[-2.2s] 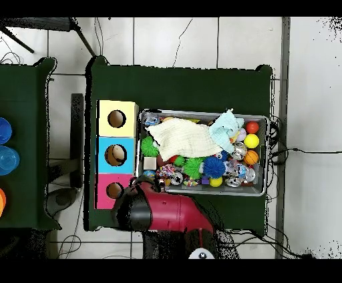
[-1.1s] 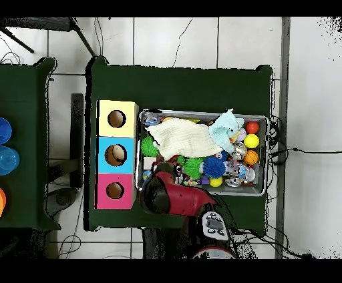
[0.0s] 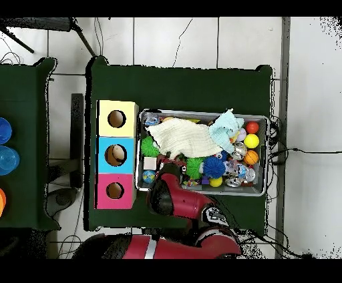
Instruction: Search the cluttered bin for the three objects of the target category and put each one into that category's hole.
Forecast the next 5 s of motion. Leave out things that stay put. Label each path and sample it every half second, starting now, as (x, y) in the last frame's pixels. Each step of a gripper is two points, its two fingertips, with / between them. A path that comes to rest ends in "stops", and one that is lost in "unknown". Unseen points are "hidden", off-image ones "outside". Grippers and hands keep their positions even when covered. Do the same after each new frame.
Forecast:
cream knitted cloth: (183, 138) (183, 138) (183, 138) (182, 140) (181, 147) (187, 147) (196, 149) (198, 152) (198, 152) (198, 152) (196, 150)
multicoloured caterpillar toy: (171, 155) (171, 155) (170, 155) (169, 159) (171, 166) hidden hidden hidden (204, 184) stops
gripper: (172, 152)/(182, 154) (171, 150)/(180, 152) (174, 150)/(174, 150) (172, 158)/(172, 158) (174, 168)/(174, 168) (190, 166)/(190, 166) (209, 170)/(209, 170) (209, 177)/(209, 177) (199, 174)/(209, 177) (195, 173)/(205, 176) (190, 171)/(201, 173)

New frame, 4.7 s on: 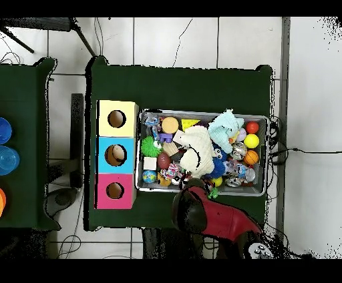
crushed clear plastic bottle: (236, 169) (236, 169) (236, 169) (236, 169) (236, 169) (236, 169) (236, 169) (236, 169) (237, 168) (245, 169) (248, 170)
gripper: (193, 173)/(203, 175) (189, 169)/(199, 171) (170, 164)/(180, 167) (155, 169)/(166, 171) (165, 162)/(175, 165) (185, 160)/(195, 164) (216, 158)/(226, 164) (232, 154)/(241, 161) (235, 162)/(242, 170) (240, 169)/(247, 177) (238, 169)/(244, 177)

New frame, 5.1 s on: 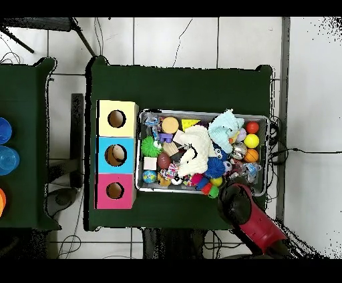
crushed clear plastic bottle: (248, 170) (248, 170) (247, 168) (247, 166) (247, 166) (247, 167) (250, 166) (249, 159) (249, 156) (238, 153) (206, 157)
gripper: (238, 169)/(244, 177) (236, 167)/(242, 175) (238, 163)/(245, 170) (242, 160)/(249, 167) (242, 165)/(248, 173) (240, 167)/(246, 174) (242, 164)/(243, 165) (242, 160)/(242, 160) (243, 157)/(243, 157) (228, 153)/(228, 153) (196, 156)/(196, 156)

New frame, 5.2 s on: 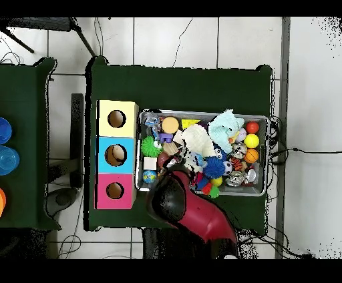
crushed clear plastic bottle: (193, 159) (153, 170) (129, 173) (119, 168) (116, 159) (112, 151) (101, 151) (95, 152) (102, 151) (109, 150) (108, 150)
gripper: (188, 157)/(188, 157) (147, 170)/(147, 170) (125, 172)/(125, 172) (117, 168)/(117, 168) (113, 160)/(113, 160) (109, 148)/(109, 148) (97, 148)/(97, 148) (86, 152)/(86, 152) (99, 146)/(99, 146) (104, 147)/(104, 147) (103, 148)/(103, 148)

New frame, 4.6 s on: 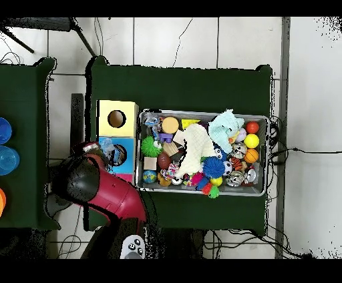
crushed clear plastic bottle: (108, 150) (108, 150) (114, 154) (116, 154) (116, 153) (116, 153) hidden (116, 153) stops
gripper: (103, 148)/(103, 148) (102, 147)/(103, 149) (99, 142)/(105, 152) (97, 147)/(103, 157) (103, 151)/(110, 160) (124, 135)/(131, 145) (160, 121)/(168, 130) (173, 115)/(182, 122) (154, 109)/(164, 113) (141, 112)/(152, 114) (144, 111)/(154, 112)

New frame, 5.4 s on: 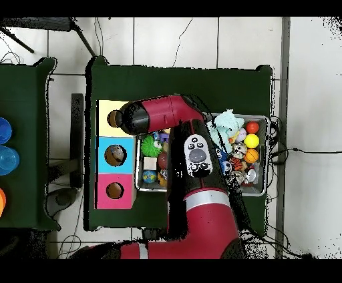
gripper: (147, 108)/(157, 109) (148, 108)/(159, 108) (152, 109)/(162, 110) (159, 117)/(169, 118) (160, 120)/(170, 121) (155, 124)/(165, 124) (150, 127)/(160, 127) (150, 128)/(160, 128) (150, 127)/(160, 127) (150, 125)/(160, 124) (151, 124)/(160, 123)

